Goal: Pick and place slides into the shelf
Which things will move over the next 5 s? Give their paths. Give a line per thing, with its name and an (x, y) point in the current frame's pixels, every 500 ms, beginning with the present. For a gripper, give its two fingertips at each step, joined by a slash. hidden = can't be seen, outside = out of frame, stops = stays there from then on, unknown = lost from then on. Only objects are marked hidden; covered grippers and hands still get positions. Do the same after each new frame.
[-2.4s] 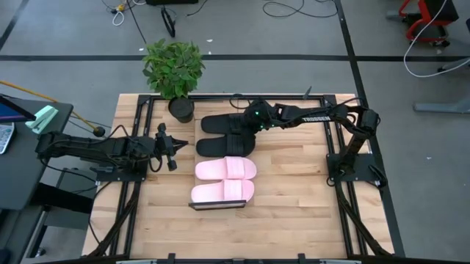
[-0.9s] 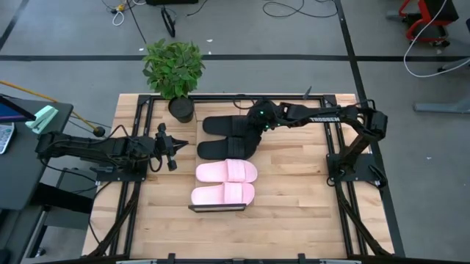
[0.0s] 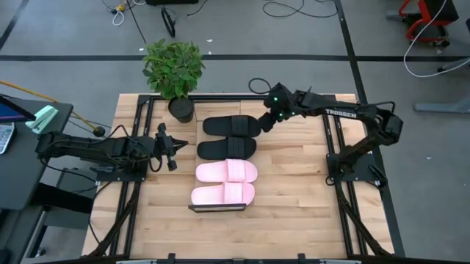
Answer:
robot's right gripper: (261, 120)/(265, 117) (272, 128)/(277, 126) (265, 126)/(268, 126) (260, 128)/(263, 128) (253, 126)/(256, 125) (250, 128)/(251, 128) (251, 130)/(251, 130) (252, 131)/(252, 131) stops

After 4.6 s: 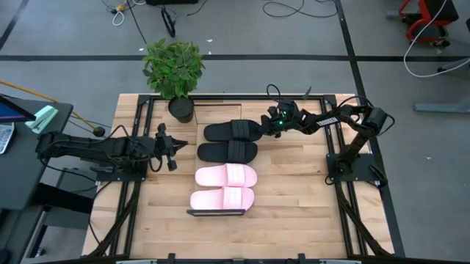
robot's left gripper: (187, 143)/(188, 144) (187, 143)/(188, 144) (187, 143)/(188, 144) (187, 143)/(188, 144) (187, 143)/(188, 144) (188, 144)/(188, 144) (190, 154)/(190, 154) (189, 154)/(189, 154) (185, 149)/(185, 149) stops
robot's right gripper: (252, 132)/(253, 132) (254, 133)/(255, 134) (252, 133)/(253, 133) (253, 129)/(257, 131) (271, 134)/(275, 132) (270, 152)/(270, 151) (270, 161)/(270, 161) (283, 154)/(283, 154) (285, 149)/(285, 149) (290, 148)/(290, 148) (296, 148)/(296, 148)

